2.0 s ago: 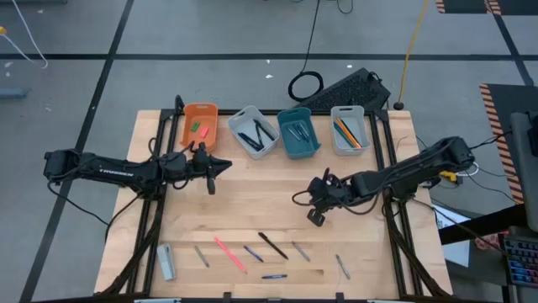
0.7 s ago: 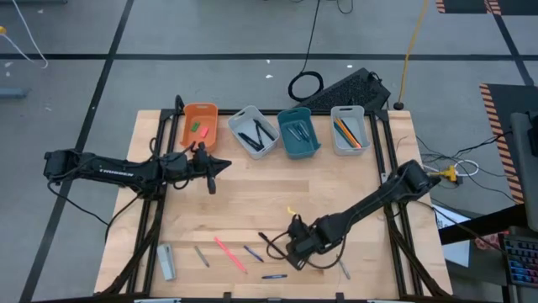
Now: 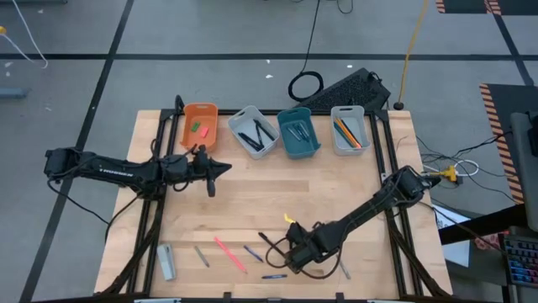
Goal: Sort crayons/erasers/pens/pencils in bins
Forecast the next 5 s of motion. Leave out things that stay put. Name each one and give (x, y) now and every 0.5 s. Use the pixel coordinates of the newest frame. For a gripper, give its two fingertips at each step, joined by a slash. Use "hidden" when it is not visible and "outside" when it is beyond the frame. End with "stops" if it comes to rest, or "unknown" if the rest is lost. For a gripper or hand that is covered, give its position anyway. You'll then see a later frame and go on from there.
robot's left gripper: (232, 166)/(232, 167) (232, 166)/(232, 167) (232, 166)/(232, 167) (232, 166)/(232, 167) (232, 166)/(232, 167) (232, 166)/(232, 167) (232, 167)/(232, 168) (231, 170)/(232, 170) (229, 178)/(229, 178) (234, 199)/(234, 199) (253, 217)/(253, 218)
robot's right gripper: (299, 252)/(302, 247) (306, 247)/(309, 244) (311, 240)/(312, 238) (305, 229)/(306, 228) (295, 170)/(296, 169) (296, 130)/(297, 129) (298, 131)/(299, 130) (298, 133)/(300, 131) (299, 131)/(299, 130) (302, 152)/(302, 152) (298, 160)/(298, 160)

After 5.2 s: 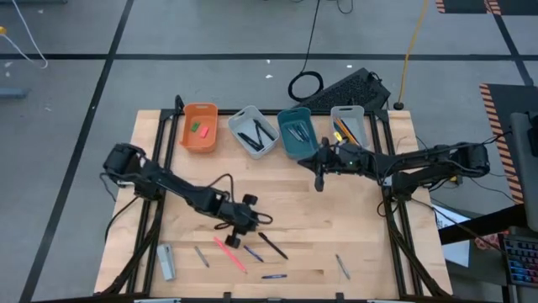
black pen: (272, 246) (272, 246) (277, 237) (279, 237) (280, 237) (280, 235) (282, 234) (282, 234) (285, 226) (275, 189) (265, 152)
robot's left gripper: (258, 225)/(256, 229) (266, 232)/(263, 239) (263, 233)/(263, 234) (265, 233)/(264, 234) (265, 233)/(265, 234) (267, 232)/(266, 233) (267, 229)/(266, 233) (259, 219)/(259, 224) (248, 203)/(248, 203) (236, 184)/(236, 185) (235, 171)/(235, 172)
robot's right gripper: (298, 162)/(298, 162) (296, 170)/(296, 170) (300, 195)/(300, 195) (299, 234)/(300, 227) (295, 245)/(296, 238) (296, 238)/(297, 234) (298, 237)/(299, 235) (298, 235)/(298, 233) (297, 231)/(297, 229) (289, 200)/(290, 198) (275, 144)/(276, 143)

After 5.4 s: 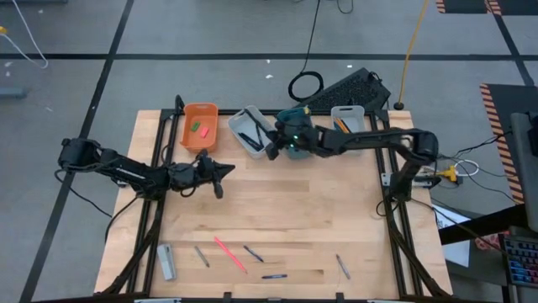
black pen: (257, 123) (254, 125) (253, 127) (253, 129) (254, 134) (253, 137) (251, 137) stops
robot's left gripper: (235, 167)/(235, 167) (235, 167)/(235, 167) (235, 167)/(235, 167) (235, 167)/(235, 167) (235, 167)/(235, 167) (235, 167)/(235, 167) (246, 169)/(246, 170) (264, 161)/(264, 161) (255, 152)/(255, 152) (251, 156)/(251, 156) (254, 145)/(258, 153)
robot's right gripper: (267, 133)/(268, 132) (264, 132)/(265, 131) (262, 134)/(264, 133) (262, 135)/(264, 134) (263, 136)/(265, 135) (263, 135)/(265, 133) (277, 148)/(277, 147) (301, 144)/(301, 144) stops

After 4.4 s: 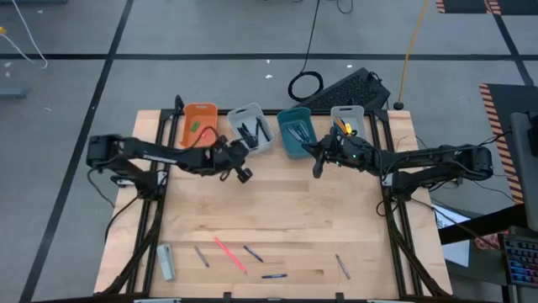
robot's left gripper: (246, 154)/(246, 154) (255, 147)/(259, 154) (258, 145)/(262, 153) (257, 150)/(257, 151) (248, 154)/(248, 154) (248, 154)/(248, 156) (244, 145)/(245, 153) (235, 140)/(237, 149) (240, 166)/(240, 166) (246, 177)/(246, 177) (245, 171)/(245, 171)
robot's right gripper: (302, 145)/(302, 145) (302, 145)/(302, 145) (302, 145)/(302, 145) (302, 145)/(302, 145) (302, 145)/(302, 145) (301, 145)/(301, 145) (301, 145)/(301, 145) (301, 146)/(301, 146) (300, 150)/(300, 150) (302, 167)/(302, 167) (311, 196)/(311, 196)

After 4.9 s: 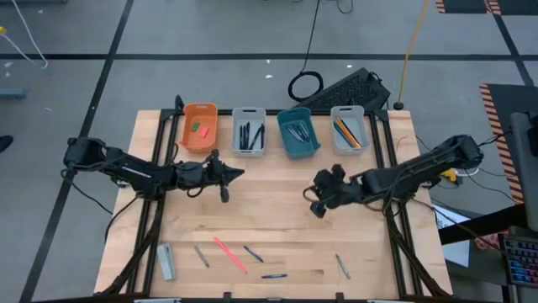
robot's right gripper: (310, 188)/(310, 188) (322, 224)/(322, 224) (338, 255)/(339, 254) (339, 260)/(345, 257) (338, 259)/(340, 258) (337, 259)/(339, 258) (322, 245)/(323, 244) (288, 177)/(289, 176) (292, 124)/(293, 123) (298, 124)/(299, 123) (295, 123)/(298, 122)

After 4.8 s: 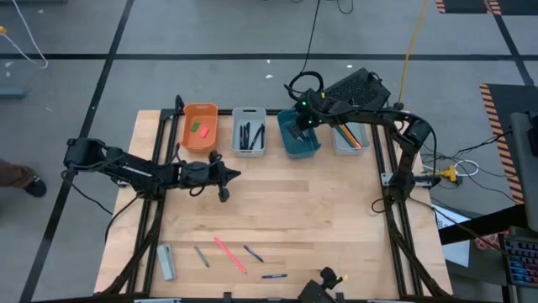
blue crayon: (274, 276) (274, 276) (274, 276) (274, 276) (274, 276) (274, 276) (274, 276) (274, 276) (274, 276) (275, 261) (277, 247)
robot's left gripper: (241, 173)/(241, 173) (241, 173)/(241, 174) (241, 173)/(241, 173) (237, 185)/(237, 186) (236, 207)/(236, 207) (235, 208)/(235, 209) (234, 211)/(234, 211) (234, 210)/(234, 210) (234, 210)/(234, 210) (234, 208)/(234, 209) (233, 203)/(233, 203)
robot's right gripper: (296, 123)/(297, 122) (295, 121)/(298, 118) (278, 145)/(278, 144) (275, 198)/(275, 198) (281, 220)/(281, 220) (277, 262)/(277, 262) (286, 277)/(286, 270) (286, 277)/(286, 270) (284, 277)/(284, 272) (285, 267)/(285, 265) (286, 248)/(286, 247)

